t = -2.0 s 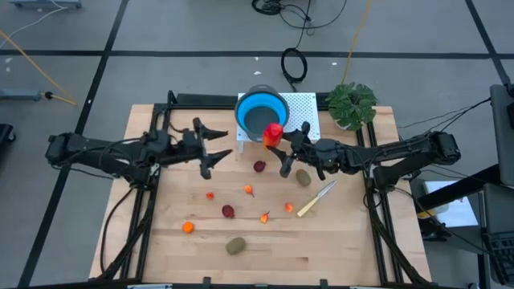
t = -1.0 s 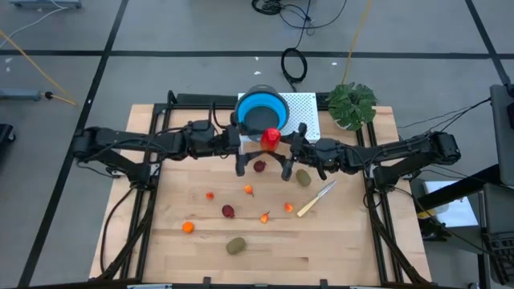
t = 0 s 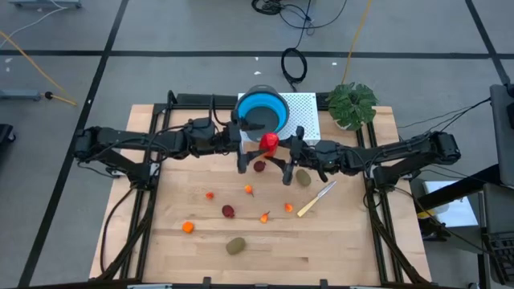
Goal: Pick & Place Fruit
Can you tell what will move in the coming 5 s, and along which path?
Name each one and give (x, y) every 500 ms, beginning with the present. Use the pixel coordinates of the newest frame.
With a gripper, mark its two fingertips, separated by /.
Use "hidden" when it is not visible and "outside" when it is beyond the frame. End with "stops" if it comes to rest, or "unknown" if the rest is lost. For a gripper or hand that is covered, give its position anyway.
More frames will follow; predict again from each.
red-orange mango: (269, 145) (269, 145) (268, 146) (266, 143) (260, 129) (259, 115) (259, 105) (257, 106) (257, 109) stops
robot's left gripper: (266, 126)/(270, 148) (272, 134)/(272, 154) (272, 137)/(273, 152) (270, 133)/(271, 149) (261, 116)/(264, 131) (261, 103)/(265, 117) (263, 95)/(267, 108) (261, 95)/(265, 108) (261, 99)/(265, 111) stops
robot's right gripper: (265, 155)/(269, 143) (265, 154)/(269, 142) (265, 156)/(269, 143) (265, 158)/(271, 143) (275, 157)/(279, 144) (287, 158)/(287, 156) (294, 164)/(294, 164) (311, 162)/(311, 162) (317, 161)/(317, 161) stops

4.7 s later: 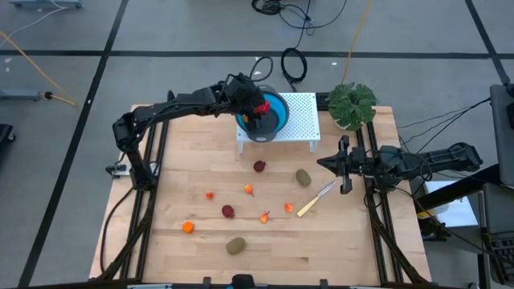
robot's left gripper: (260, 101)/(264, 113) (260, 98)/(264, 113) (254, 94)/(258, 106) (253, 121)/(253, 123) (257, 135)/(257, 136) (263, 145)/(263, 145) (266, 164)/(266, 164) (265, 175)/(265, 176) (253, 186)/(253, 186) (229, 201)/(229, 201) (210, 217)/(210, 218)

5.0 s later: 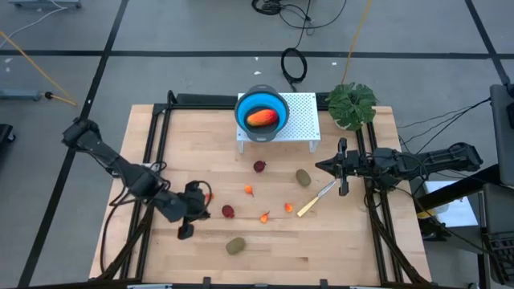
robot's left gripper: (210, 217)/(210, 218) (216, 223)/(216, 223) (233, 227)/(233, 227) (246, 243)/(246, 243) (240, 246)/(240, 246) (238, 242)/(243, 248) (234, 239)/(244, 254) (231, 240)/(241, 255) (232, 242)/(238, 253) (233, 243)/(238, 252) (253, 216)/(259, 226)

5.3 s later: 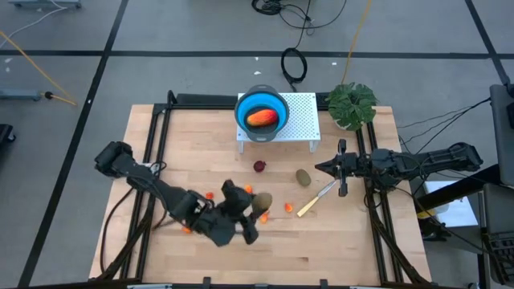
brown kiwi: (262, 202) (268, 159) (271, 123) (266, 110) (264, 106) (269, 106) (277, 107) (257, 113) (256, 118) (275, 119) (260, 107)
robot's left gripper: (263, 195)/(269, 206) (271, 152)/(277, 162) (270, 117)/(275, 127) (263, 99)/(266, 111) (262, 98)/(264, 109) (265, 103)/(271, 111) (280, 109)/(279, 114) (265, 111)/(254, 122) (262, 117)/(249, 128) (280, 116)/(280, 125) (257, 102)/(262, 112)
robot's right gripper: (315, 167)/(315, 166) (317, 180)/(317, 180) stops

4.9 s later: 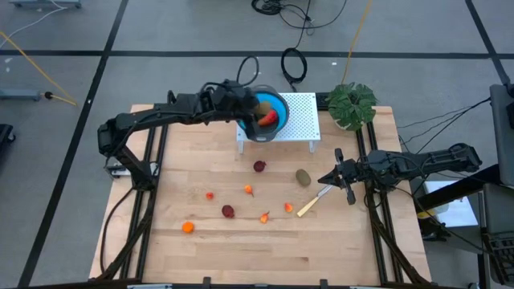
brown kiwi: (262, 109) (254, 99) (255, 102) (258, 103) (258, 105) (257, 109) (256, 112) hidden (255, 113) stops
robot's left gripper: (260, 105)/(264, 114) (252, 95)/(257, 104) (253, 99)/(257, 108) (256, 97)/(259, 107) (254, 101)/(257, 111) (254, 100)/(257, 112) (250, 90)/(254, 105) (259, 115)/(262, 124) (266, 152)/(267, 153) (265, 173)/(265, 173) (266, 191)/(266, 192)

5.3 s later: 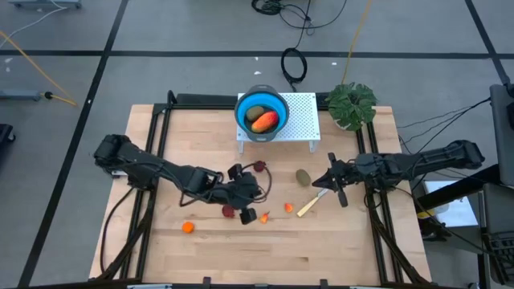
robot's left gripper: (261, 193)/(261, 193) (237, 182)/(237, 183) (214, 173)/(214, 173) (203, 169)/(203, 170) stops
robot's right gripper: (312, 185)/(312, 185) (302, 183)/(302, 183) (293, 183)/(293, 183) (296, 179)/(296, 179) (295, 177)/(297, 175) (294, 179)/(299, 171) (293, 179)/(299, 170) (293, 179)/(299, 170) (295, 179)/(305, 165) (296, 180)/(306, 165) (300, 177)/(311, 163)

